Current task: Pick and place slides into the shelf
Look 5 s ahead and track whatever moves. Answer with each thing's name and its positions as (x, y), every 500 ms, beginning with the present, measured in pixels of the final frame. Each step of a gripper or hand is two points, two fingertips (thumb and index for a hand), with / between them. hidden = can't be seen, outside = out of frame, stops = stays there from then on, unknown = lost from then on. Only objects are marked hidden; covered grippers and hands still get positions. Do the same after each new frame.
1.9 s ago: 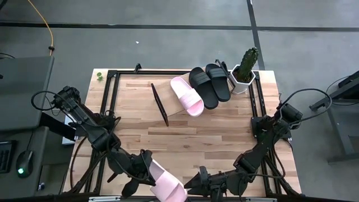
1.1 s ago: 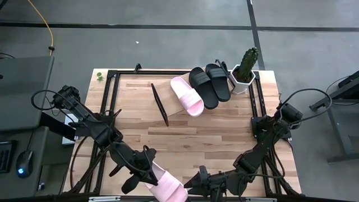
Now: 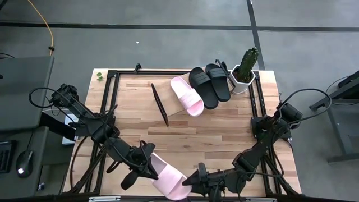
pink slide sandal: (168, 176) (167, 176) (168, 172) (169, 160) (173, 144) (176, 127) (177, 110) (173, 100) (171, 98) stops
robot's left gripper: (158, 178)/(158, 178) (159, 177)/(159, 177) (160, 170)/(159, 173) (163, 160)/(160, 168) (154, 152)/(149, 161) (155, 142)/(150, 152) stops
robot's right gripper: (185, 191)/(182, 185) (182, 186)/(182, 186) (182, 185)/(182, 184) (182, 174)/(182, 173) (184, 161)/(184, 161) (189, 142)/(189, 142) (185, 125)/(184, 125) (181, 114)/(181, 114) (179, 109)/(179, 108) stops

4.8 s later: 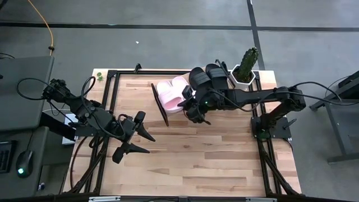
robot's right gripper: (178, 106)/(178, 106) (179, 112)/(179, 112) (182, 114)/(182, 114) (184, 118)/(183, 117) (186, 120)/(183, 116) (186, 120)/(183, 115) (188, 120)/(184, 111) (184, 114)/(181, 105) (181, 102)/(181, 101) (179, 103)/(179, 103) (176, 107)/(176, 107)

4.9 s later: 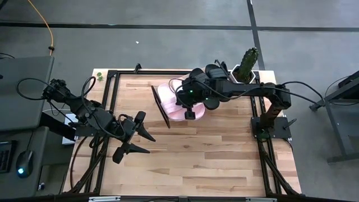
robot's left gripper: (155, 142)/(150, 152) (155, 142)/(150, 152) (155, 142)/(150, 152) (155, 143)/(150, 153) (155, 143)/(150, 153) (155, 143)/(150, 153) (155, 143)/(150, 153) (155, 143)/(150, 153) (155, 143)/(150, 153) (153, 123)/(151, 133) (140, 104)/(139, 114)
robot's right gripper: (177, 105)/(177, 105) (177, 108)/(177, 108) (178, 111)/(178, 111) (178, 112)/(178, 112) (178, 113)/(178, 113) (179, 112)/(179, 112) (180, 111)/(180, 111) (181, 108)/(181, 108) (182, 105)/(182, 105) (182, 104)/(182, 104) (189, 104)/(189, 104)

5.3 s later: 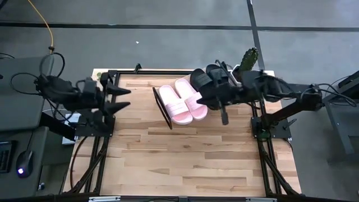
robot's left gripper: (132, 93)/(131, 104) (133, 77)/(135, 87) (154, 68)/(154, 77) (139, 70)/(139, 80) (120, 72)/(120, 82) (117, 77)/(117, 86) (119, 77)/(118, 86) (122, 83)/(121, 91) (127, 92)/(125, 100) (131, 102)/(128, 107) (136, 103)/(134, 107)
robot's right gripper: (196, 102)/(196, 102) (214, 99)/(214, 99) (225, 93)/(225, 93) (231, 88)/(231, 88) (251, 85)/(251, 85) (256, 91)/(256, 91) (262, 96)/(262, 96) (260, 102)/(260, 102) (256, 107)/(256, 107) (250, 109)/(250, 109) (248, 109)/(248, 109)

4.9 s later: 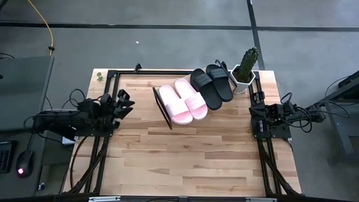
robot's left gripper: (135, 104)/(133, 108) (137, 105)/(137, 106) (141, 108)/(141, 108) (144, 110)/(144, 110) stops
robot's right gripper: (248, 109)/(248, 109) (245, 108)/(245, 108) (235, 113)/(235, 113) (228, 116)/(228, 116) (225, 119)/(225, 119) stops

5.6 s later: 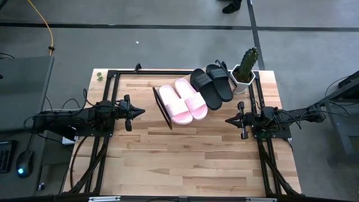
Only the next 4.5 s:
human hand: outside outside outside (1, 182)/(15, 169) (5, 174)/(16, 157) (10, 171)/(19, 155) stops

